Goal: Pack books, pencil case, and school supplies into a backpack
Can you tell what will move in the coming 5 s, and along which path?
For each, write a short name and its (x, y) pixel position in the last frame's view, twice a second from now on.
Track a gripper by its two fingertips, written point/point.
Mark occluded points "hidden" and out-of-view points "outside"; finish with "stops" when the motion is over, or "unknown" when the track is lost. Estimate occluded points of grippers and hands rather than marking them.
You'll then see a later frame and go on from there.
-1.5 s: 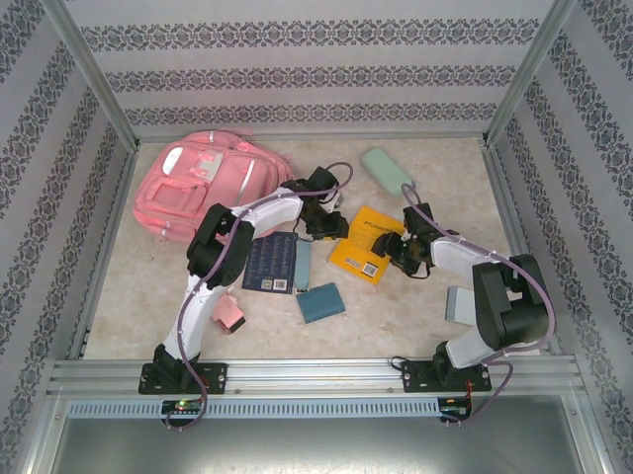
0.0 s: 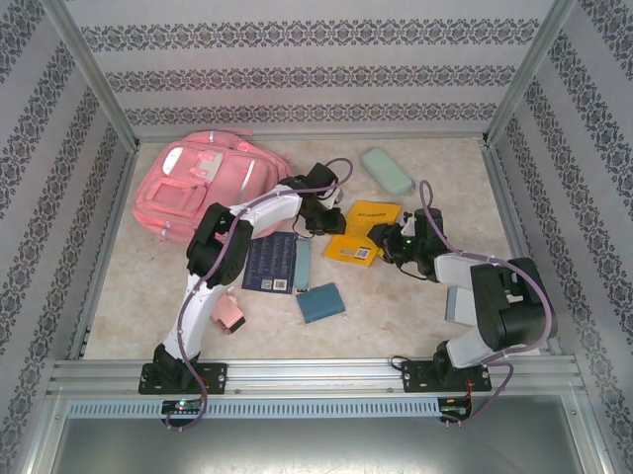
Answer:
pink backpack: (215, 186) (215, 186) (216, 186) (217, 186) (219, 186) (228, 185) (236, 185) (239, 185) (238, 187) stops
yellow book: (363, 234) (364, 233) (365, 232) (360, 225) (342, 208) (302, 188) (272, 179) hidden hidden hidden hidden
robot's left gripper: (327, 222)/(333, 221) (329, 228)/(336, 227) (269, 174)/(282, 172) (238, 188)/(252, 189) (238, 178)/(239, 178) (225, 152)/(225, 152) (223, 145)/(224, 144) (228, 145)/(228, 145) (230, 147)/(230, 146) stops
robot's right gripper: (365, 233)/(369, 242) (366, 240)/(368, 243) (367, 235)/(370, 238) (359, 229)/(362, 232) (347, 214)/(349, 218) (306, 190)/(308, 193) (257, 183)/(259, 186) (236, 182)/(239, 185) (242, 190)/(252, 199) (249, 195)/(250, 195) (251, 198)/(257, 203)

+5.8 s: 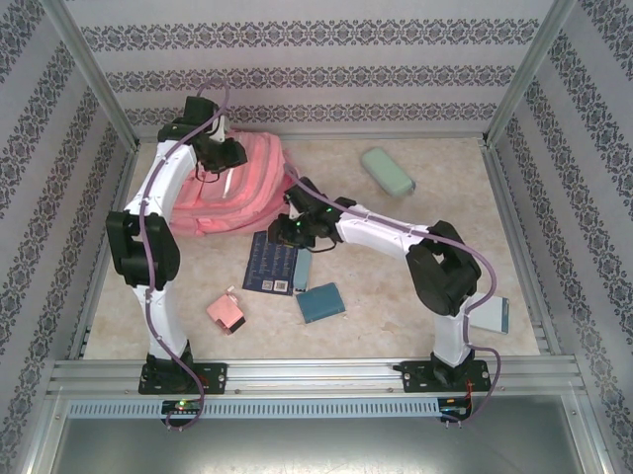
navy blue book: (271, 264) (271, 264) (271, 264) (271, 264) (271, 264) (273, 263) (277, 260) (281, 258) (294, 242) (306, 235) (305, 222)
light blue stapler: (303, 266) (307, 267) (341, 264) stops
robot's left gripper: (216, 157)/(225, 152) (207, 185)/(218, 178) (224, 239)/(235, 232) (237, 263)/(247, 258) (235, 262)/(244, 257) (234, 261)/(240, 258) (241, 261)/(245, 259) (246, 261)/(250, 260) (238, 211)/(249, 208) (234, 182)/(250, 182) (243, 179)/(243, 179)
robot's right gripper: (268, 238)/(278, 241) (277, 259)/(288, 260) (310, 255)/(323, 255) (289, 257)/(303, 259) (286, 269)/(300, 272) (285, 269)/(298, 272) (287, 265)/(297, 271) (279, 255)/(281, 257) (298, 242)/(301, 243) (310, 238)/(312, 239) (315, 235)/(318, 236)

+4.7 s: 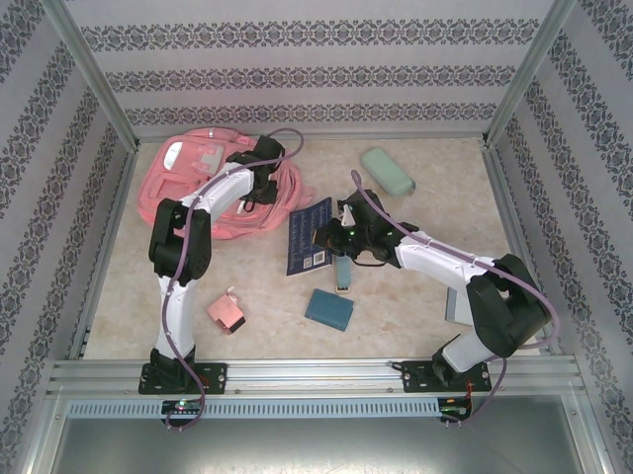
pink backpack: (220, 183) (229, 183) (237, 184) (244, 184) (248, 185) (250, 185) (251, 186) (248, 189) (244, 194) stops
navy blue book: (310, 236) (302, 213) (287, 197) hidden hidden hidden hidden hidden hidden hidden hidden
robot's left gripper: (242, 184)/(246, 184) (241, 166)/(241, 166) (227, 152)/(227, 152) (231, 150)/(231, 150) (233, 148)/(234, 148) (233, 148)/(234, 147) (233, 147)/(234, 147) (231, 150)/(231, 150) (235, 174)/(236, 173) stops
robot's right gripper: (312, 239)/(315, 241) (310, 220)/(312, 222) (292, 202)/(294, 204) (255, 183)/(257, 185) (241, 185)/(249, 194) (253, 193)/(255, 194) (238, 189)/(241, 192) (259, 192)/(270, 200) (320, 191)/(333, 199) (384, 164)/(403, 174) (389, 173)/(407, 182)

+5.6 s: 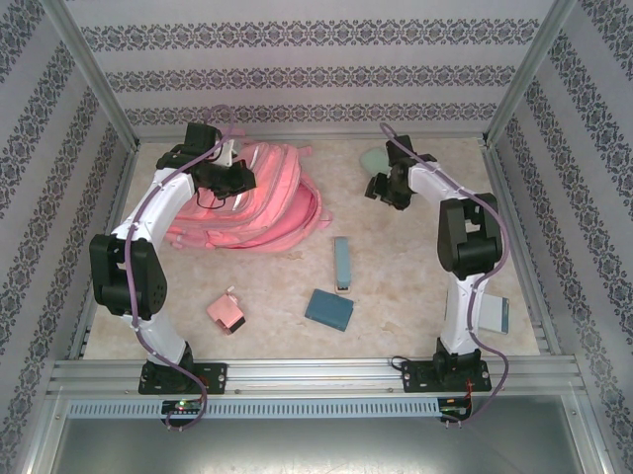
pink backpack: (242, 196) (242, 196) (242, 196) (242, 196) (243, 195) (243, 195) (244, 194) (247, 192) (251, 190) stops
mint green pencil case: (386, 172) (384, 171) (382, 169) (384, 167) (387, 167) (386, 167) (380, 167) (363, 170) (346, 173) (318, 179) (290, 186)
robot's left gripper: (239, 177)/(240, 176) (239, 177)/(240, 176) (239, 177)/(240, 176) (239, 177)/(240, 176) (239, 174)/(240, 174) (239, 173)/(240, 172) (239, 173)/(240, 172) (239, 173)/(240, 172) (245, 155)/(246, 154) (245, 149)/(246, 148) (244, 148)/(245, 147)
robot's right gripper: (371, 193)/(389, 201) (375, 155)/(406, 161) (378, 173)/(408, 177) (366, 185)/(393, 184) (373, 193)/(395, 192) (365, 170)/(395, 177) (367, 165)/(394, 175) (373, 171)/(390, 178) (353, 172)/(372, 177) (289, 194)/(307, 199) (264, 191)/(281, 198)

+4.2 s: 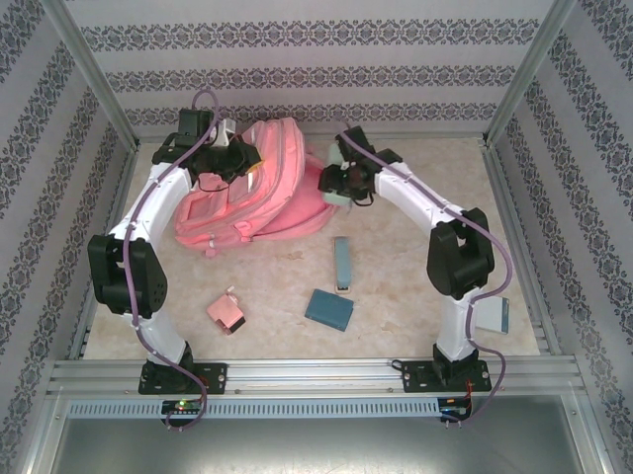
pink backpack: (252, 189) (252, 187) (252, 187) (252, 188) (251, 190) (248, 195) (245, 199) stops
mint green pencil case: (339, 175) (304, 183) hidden hidden hidden hidden hidden hidden hidden hidden hidden
white notepad: (478, 309) (478, 309) (478, 309) (478, 309) (478, 309) (478, 309) (478, 309) (475, 305) (414, 248) (387, 229) (386, 230)
robot's left gripper: (247, 150)/(247, 149) (245, 149)/(246, 148) (244, 148)/(245, 147) (244, 150)/(245, 149) (245, 158)/(246, 157) (251, 176)/(252, 175) (247, 179)/(254, 172) (246, 177)/(254, 170) (259, 179)/(266, 172) (293, 191)/(301, 186) (332, 190)/(342, 186)
robot's right gripper: (323, 183)/(342, 188) (274, 193)/(292, 200) (259, 192)/(277, 200) (262, 187)/(289, 200) (314, 190)/(342, 204) (401, 231)/(429, 252) (446, 275)/(467, 306) (434, 277)/(455, 307) (379, 230)/(399, 256) (345, 200)/(367, 222) (380, 217)/(402, 236)

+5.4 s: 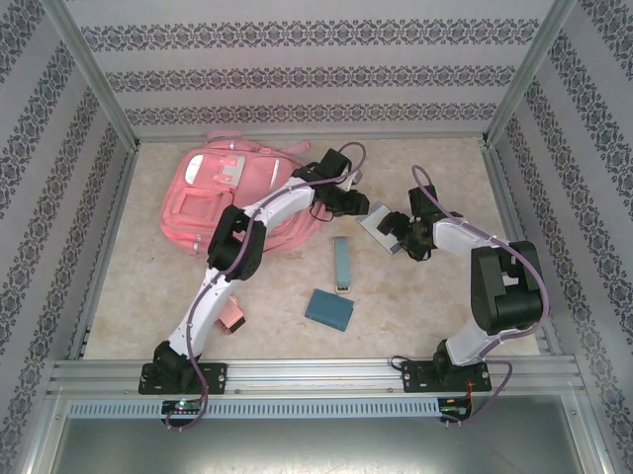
white notepad: (386, 230) (387, 230) (388, 220) (388, 211) (388, 207) (382, 207) (363, 206) (323, 197) (284, 189) hidden hidden
robot's left gripper: (346, 201)/(358, 198) (350, 208)/(357, 207) (345, 206)/(352, 205) (349, 207)/(356, 207) (321, 169)/(332, 168) (264, 183)/(279, 184) (268, 180)/(268, 180) (233, 152)/(233, 151) stops
robot's right gripper: (383, 228)/(404, 246) (384, 229)/(403, 246) (387, 226)/(396, 238) (383, 215)/(385, 219) (386, 210)/(388, 214) (378, 212)/(380, 216) (362, 215)/(364, 218) (324, 202)/(327, 205) (271, 193)/(274, 195) (250, 189)/(259, 198) (271, 194)/(278, 201)

